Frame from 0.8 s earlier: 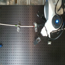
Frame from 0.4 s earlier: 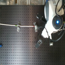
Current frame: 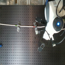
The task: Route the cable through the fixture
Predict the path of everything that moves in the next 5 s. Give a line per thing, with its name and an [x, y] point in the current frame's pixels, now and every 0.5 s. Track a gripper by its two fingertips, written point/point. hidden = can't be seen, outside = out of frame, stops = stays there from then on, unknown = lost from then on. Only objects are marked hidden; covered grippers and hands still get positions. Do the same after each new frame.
white cable with red and green marks: [33, 27] [32, 27] [32, 26] [33, 26] [33, 26] [33, 27] [34, 27] [35, 27] [35, 27] [35, 27] [35, 27]
robot's right gripper: [47, 29]/[47, 28] [46, 29]/[47, 28] [46, 30]/[46, 30] [47, 30]/[47, 29] [47, 30]/[47, 29] [47, 31]/[47, 30] [48, 32]/[47, 32] [52, 33]/[52, 32] [53, 31]/[53, 30] [52, 30]/[51, 29] [51, 30]/[51, 29]

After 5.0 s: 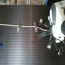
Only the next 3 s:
robot's right gripper: [51, 30]/[51, 29] [49, 29]/[49, 28] [47, 29]/[46, 29] [46, 30]/[46, 30] [47, 30]/[46, 29] [46, 31]/[46, 30] [46, 30]/[46, 30]

